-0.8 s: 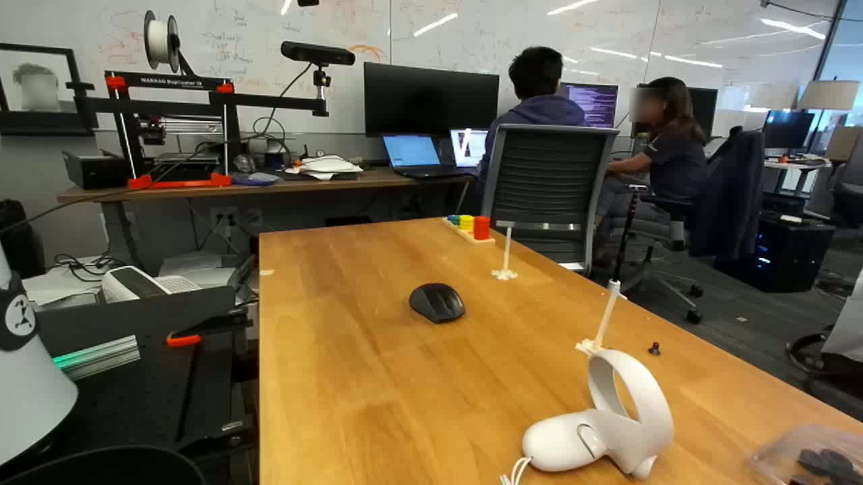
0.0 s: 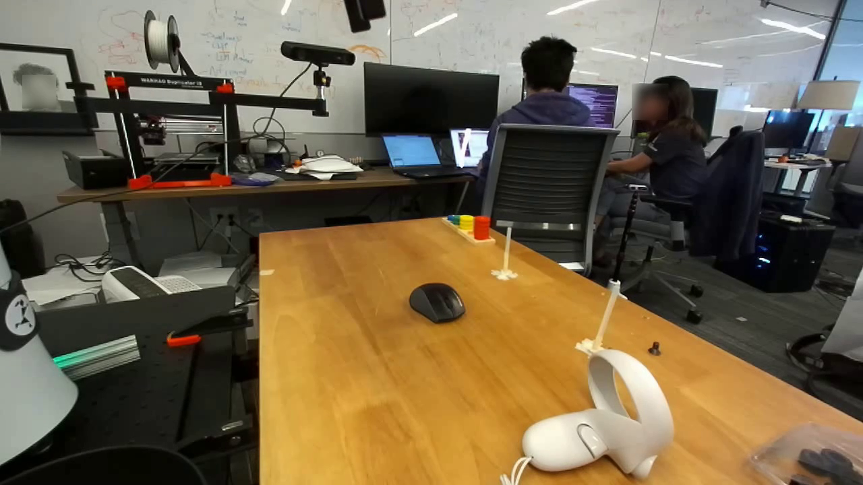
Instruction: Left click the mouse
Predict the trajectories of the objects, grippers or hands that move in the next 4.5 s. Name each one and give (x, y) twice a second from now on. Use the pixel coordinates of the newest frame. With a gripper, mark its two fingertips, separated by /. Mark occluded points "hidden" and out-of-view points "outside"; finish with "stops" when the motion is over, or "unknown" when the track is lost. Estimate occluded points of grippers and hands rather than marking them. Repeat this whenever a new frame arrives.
gripper: (376, 19)/(363, 32) (465, 133)/(441, 126) (478, 222)/(464, 211) (466, 249)/(465, 248) (455, 280)/(453, 278) (461, 294)/(459, 293) (462, 291)/(460, 289) (459, 251)/(457, 249) (439, 201)/(437, 199) (430, 153)/(424, 151)

